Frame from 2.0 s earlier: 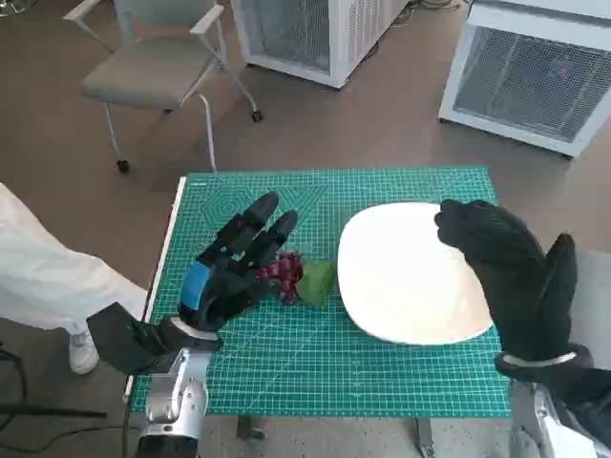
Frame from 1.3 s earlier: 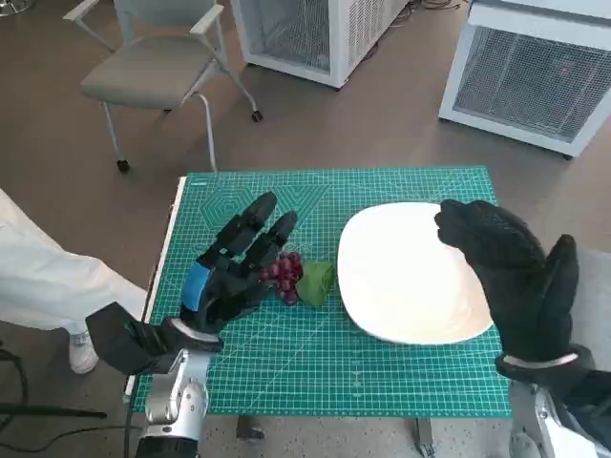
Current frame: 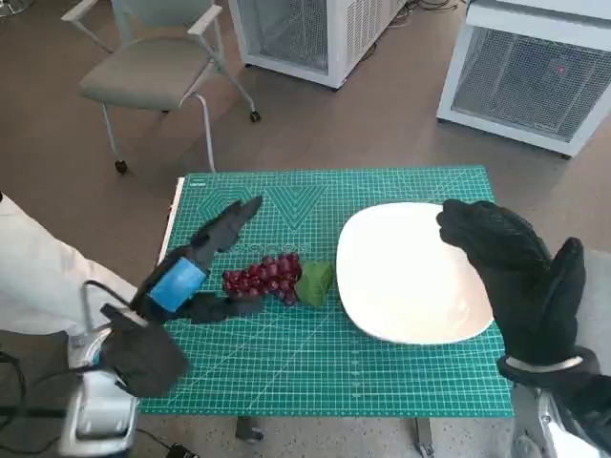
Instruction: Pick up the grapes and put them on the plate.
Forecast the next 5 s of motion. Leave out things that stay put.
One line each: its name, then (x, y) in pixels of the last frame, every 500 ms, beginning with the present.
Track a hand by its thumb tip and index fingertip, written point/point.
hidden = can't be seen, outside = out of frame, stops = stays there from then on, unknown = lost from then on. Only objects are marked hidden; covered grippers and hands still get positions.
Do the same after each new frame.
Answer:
red grape bunch with green leaf: (282, 280) (282, 280) (282, 280) (282, 280) (281, 273) (280, 273) (280, 272) (280, 271) (279, 269) (276, 263) (278, 252)
left black-gloved robot hand: (261, 305)/(260, 198) (263, 331)/(275, 223) (273, 323)/(288, 232) (283, 310)/(295, 232) (287, 301)/(298, 238) (288, 292)/(299, 243) (289, 287)/(300, 245) (289, 282)/(300, 247) (287, 278)/(301, 246) (286, 272)/(304, 240) (291, 259)/(308, 232)

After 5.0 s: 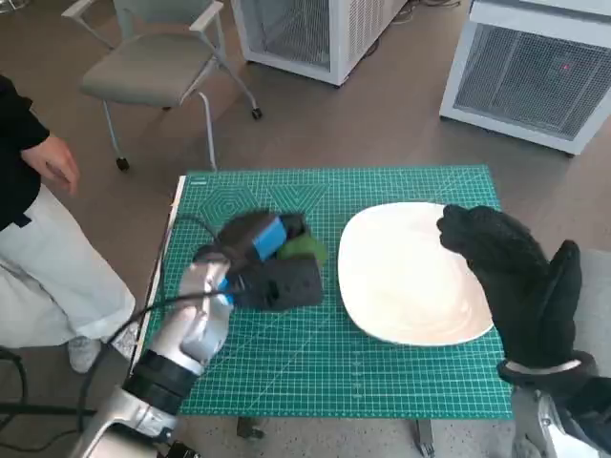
red grape bunch with green leaf: (278, 252) (275, 219) (270, 211) (281, 209) (357, 211) (410, 223) (416, 243) (412, 266) (409, 289) (432, 295) (430, 294)
left black-gloved robot hand: (291, 259)/(308, 232) (295, 227)/(316, 198) (292, 218)/(314, 188) (304, 215)/(326, 185) (380, 218)/(403, 187) (432, 231)/(453, 202) (437, 247)/(459, 211) (431, 263)/(456, 217) (426, 279)/(453, 224) (411, 264)/(444, 201) (381, 243)/(401, 166)
right black-gloved robot hand: (570, 242)/(448, 208) (571, 242)/(448, 208) (571, 243)/(448, 208) (576, 244)/(451, 207) (595, 250)/(463, 206) (609, 264)/(481, 212) (609, 269)/(486, 215) (609, 270)/(488, 216) (609, 272)/(490, 217) (609, 267)/(485, 217) (609, 264)/(481, 215)

